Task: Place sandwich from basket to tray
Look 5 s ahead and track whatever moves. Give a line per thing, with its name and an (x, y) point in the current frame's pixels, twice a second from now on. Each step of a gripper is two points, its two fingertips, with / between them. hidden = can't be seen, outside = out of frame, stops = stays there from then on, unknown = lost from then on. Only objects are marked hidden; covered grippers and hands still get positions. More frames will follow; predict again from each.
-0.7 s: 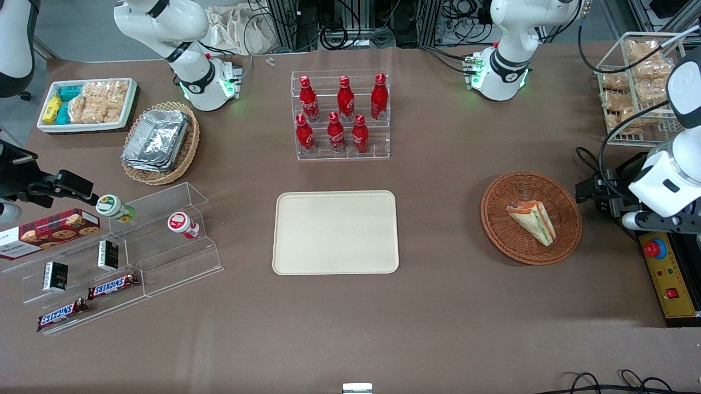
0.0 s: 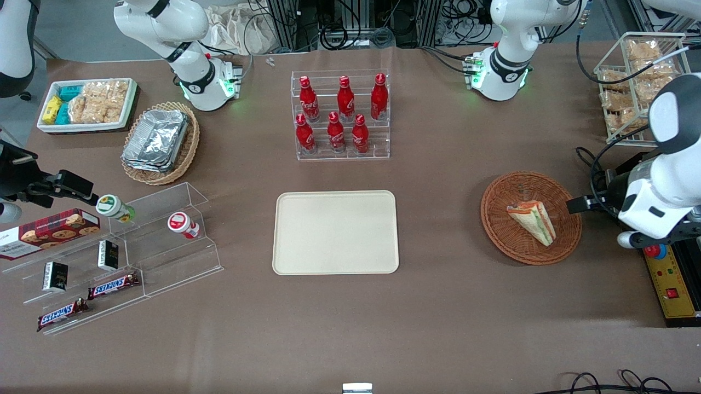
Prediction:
wrapped triangular sandwich: (532, 221) (532, 221) (532, 221) (532, 222) (536, 223) (548, 224) (531, 224) (442, 228) (381, 238) hidden hidden
gripper: (570, 211)/(608, 202) (550, 228)/(575, 207) (532, 226)/(550, 204) (525, 226)/(542, 205) (531, 229)/(537, 220) (551, 225)/(555, 219) (538, 221)/(544, 217) (434, 225)/(441, 223) (377, 233)/(382, 232) (378, 232)/(384, 232) (365, 229)/(386, 228)

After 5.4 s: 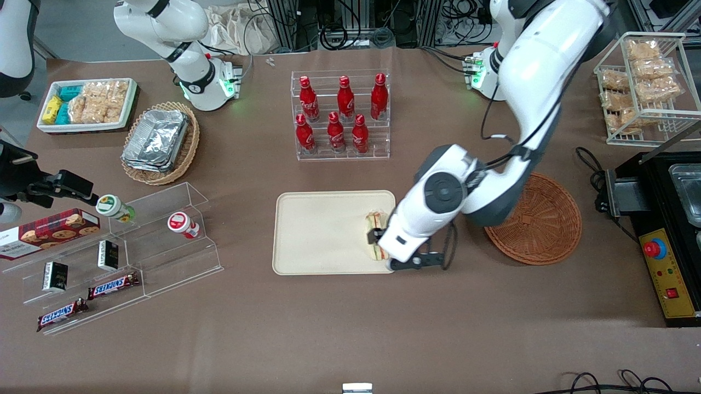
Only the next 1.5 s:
gripper: (376, 243)/(408, 239) (465, 251)/(500, 238) (511, 231)/(549, 218) (559, 219)/(601, 211)

